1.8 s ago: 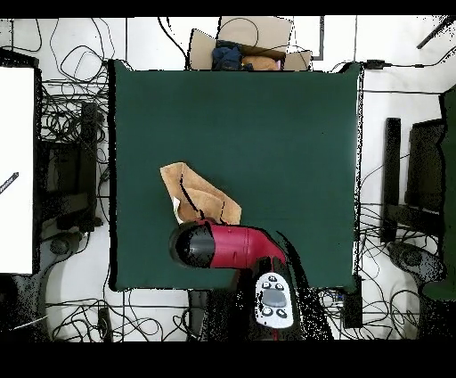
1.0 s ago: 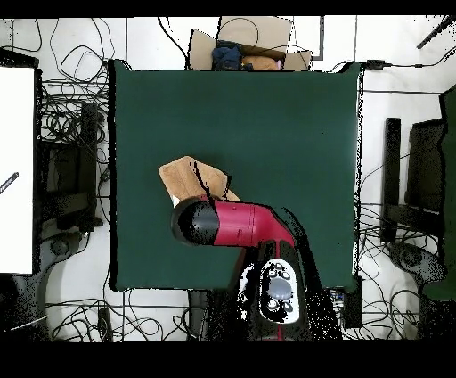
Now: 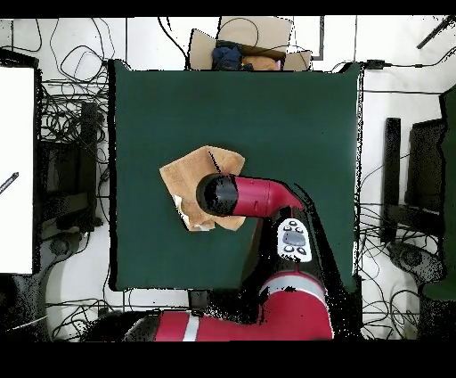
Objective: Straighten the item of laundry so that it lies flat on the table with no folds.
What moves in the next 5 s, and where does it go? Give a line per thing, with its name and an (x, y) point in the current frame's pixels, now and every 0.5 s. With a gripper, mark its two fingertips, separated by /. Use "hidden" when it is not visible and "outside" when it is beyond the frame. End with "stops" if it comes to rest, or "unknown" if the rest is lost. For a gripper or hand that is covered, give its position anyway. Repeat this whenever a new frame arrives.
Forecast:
tan towel: (207, 187) (214, 183) (213, 183) (213, 182) (213, 181) (214, 180) (215, 178) (215, 178) (214, 175) stops
gripper: (233, 184)/(233, 184) (245, 178)/(245, 178) (246, 173)/(246, 173) (247, 171)/(247, 171) (245, 167)/(245, 167) (243, 165)/(243, 165) (243, 156)/(243, 156) (241, 153)/(241, 153) (236, 146)/(236, 146) stops

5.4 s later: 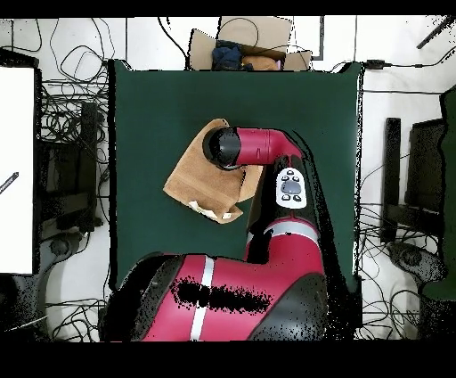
gripper: (237, 143)/(237, 143) (237, 143)/(237, 143) (238, 142)/(238, 142) (237, 142)/(237, 142) (227, 137)/(240, 138) (227, 136)/(240, 137) (226, 135)/(239, 136) (222, 134)/(235, 134) (213, 135)/(227, 136) (199, 131)/(214, 133) (198, 114)/(215, 116)

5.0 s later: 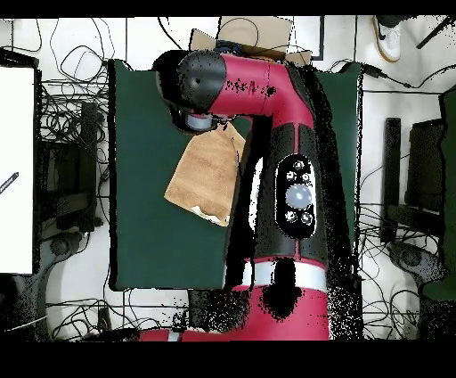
gripper: (198, 114)/(215, 116) (184, 108)/(203, 108) (171, 115)/(189, 113) (179, 118)/(196, 117) (189, 132)/(205, 130) (200, 136)/(214, 134) (210, 134)/(224, 132) (213, 137)/(227, 136) (232, 147)/(245, 147) (237, 147)/(250, 146) (236, 149)/(249, 149)

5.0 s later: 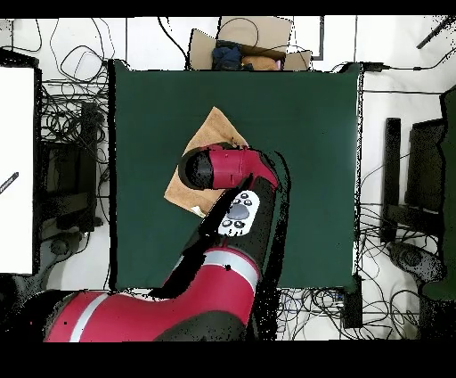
tan towel: (214, 170) (214, 170) (215, 169) (217, 167) (224, 163) stops
gripper: (236, 149)/(249, 149) (235, 155)/(248, 154) (239, 154)/(251, 153) (244, 153)/(256, 152) (261, 141)/(275, 141) (279, 135)/(285, 136) (274, 134)/(274, 134) (260, 142)/(260, 142) (248, 146)/(248, 146) (246, 141)/(246, 141) (239, 140)/(239, 140)

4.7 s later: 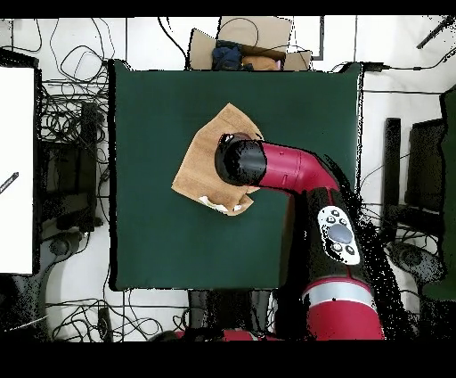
tan towel: (224, 163) (224, 163) (224, 163) (224, 163) (224, 163) (224, 163) (224, 163) (226, 165) (230, 168) (235, 168) (243, 167)
gripper: (243, 140)/(243, 140) (237, 141)/(237, 141) (230, 147)/(230, 147) (226, 154)/(226, 154) (227, 158)/(227, 158) (230, 161)/(230, 161) (242, 164)/(242, 164) (254, 173)/(254, 173) (258, 174)/(258, 174) (262, 173)/(262, 173) (273, 170)/(273, 170)

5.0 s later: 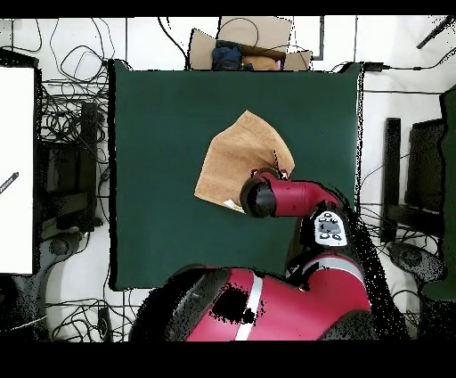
gripper: (273, 170)/(273, 170) (269, 171)/(269, 171) (265, 165)/(265, 165) (267, 149)/(267, 149) (270, 138)/(270, 138) (278, 150)/(278, 150) (274, 162)/(274, 162) (269, 163)/(269, 163) (269, 167)/(269, 167) stops

